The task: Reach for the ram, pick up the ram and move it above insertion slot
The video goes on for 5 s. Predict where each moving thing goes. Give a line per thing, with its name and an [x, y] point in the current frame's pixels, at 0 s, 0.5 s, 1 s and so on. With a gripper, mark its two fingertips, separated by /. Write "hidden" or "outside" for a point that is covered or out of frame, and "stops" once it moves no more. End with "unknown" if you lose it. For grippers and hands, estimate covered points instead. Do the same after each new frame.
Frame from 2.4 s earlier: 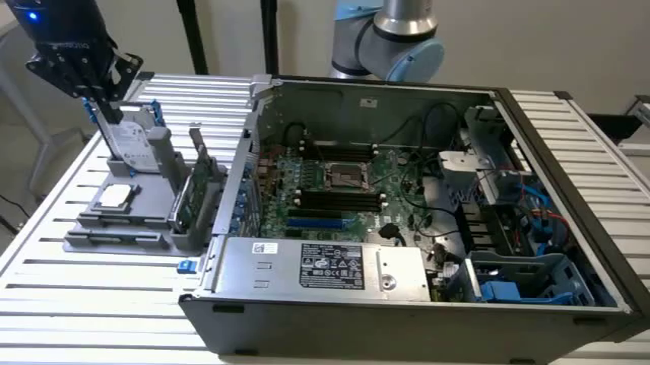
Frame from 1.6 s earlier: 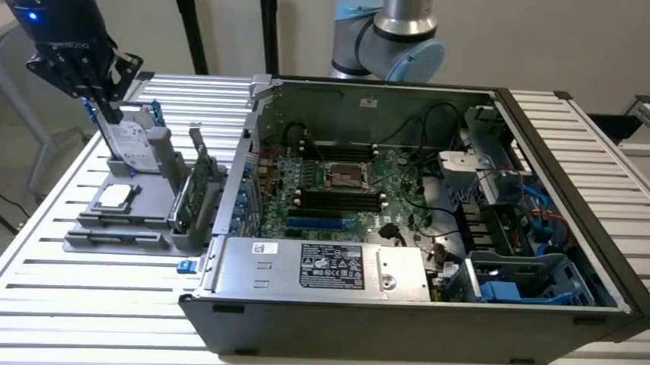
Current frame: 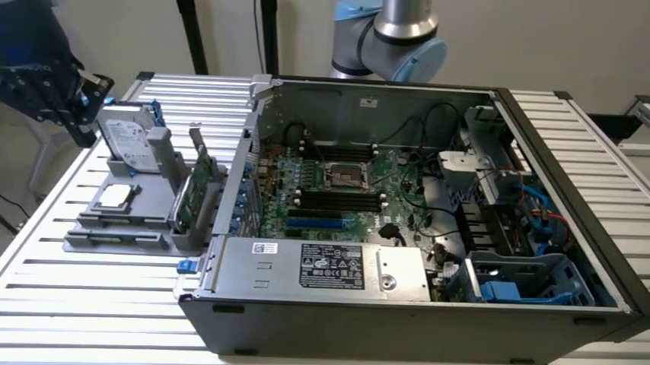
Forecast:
gripper: [92, 142]/[91, 142] [84, 146]/[84, 146] [78, 148]/[78, 148] stops

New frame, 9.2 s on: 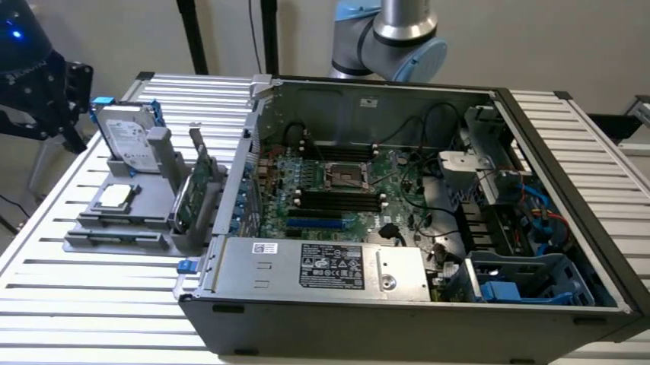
gripper: [79, 150]/[78, 150] [79, 150]/[79, 150] [79, 150]/[79, 150] [79, 150]/[79, 150] [79, 150]/[79, 151] [79, 150]/[79, 151] [83, 151]/[83, 152] [85, 151]/[79, 163] [89, 154]/[77, 176] [90, 162]/[78, 185] [91, 170]/[80, 194]

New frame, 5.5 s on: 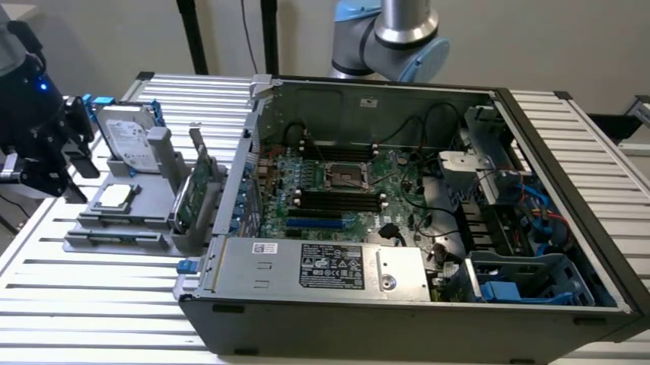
gripper: [93, 178]/[81, 202] [94, 185]/[83, 209] [96, 192]/[84, 216] [100, 196]/[88, 221] [104, 201]/[92, 225] [107, 205]/[95, 229] [109, 209]/[98, 233] [112, 213]/[101, 236] [115, 216]/[104, 240] [117, 220]/[106, 243] [119, 223]/[109, 246]

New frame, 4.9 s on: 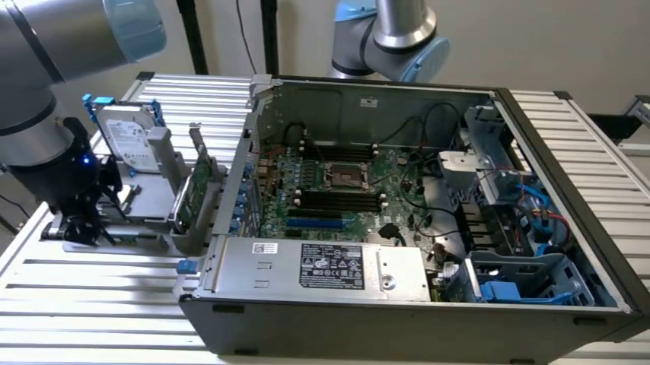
gripper: [119, 223]/[108, 246] [121, 225]/[111, 248] [123, 225]/[113, 248] [124, 227]/[114, 249] [125, 229]/[116, 251] [126, 229]/[116, 251] [125, 233]/[119, 248] [124, 237]/[121, 244] stops

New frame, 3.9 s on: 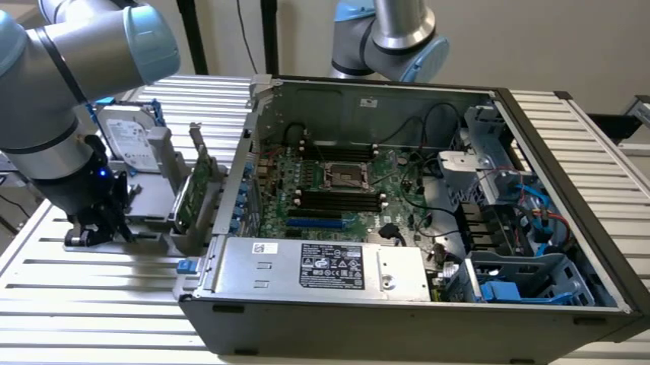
green RAM stick: [115, 237] [113, 235] [112, 233] [110, 230] [109, 228] [103, 220] [97, 211] [91, 200] [88, 187] [90, 175] [96, 166]
gripper: [123, 239]/[122, 242] [123, 239]/[123, 241] [123, 238]/[122, 240] [121, 236]/[120, 238] [118, 232]/[117, 234] [113, 224]/[112, 227] [108, 214]/[107, 217] [103, 203]/[102, 206] [99, 192]/[98, 195] [102, 180]/[101, 183] [108, 168]/[107, 170]

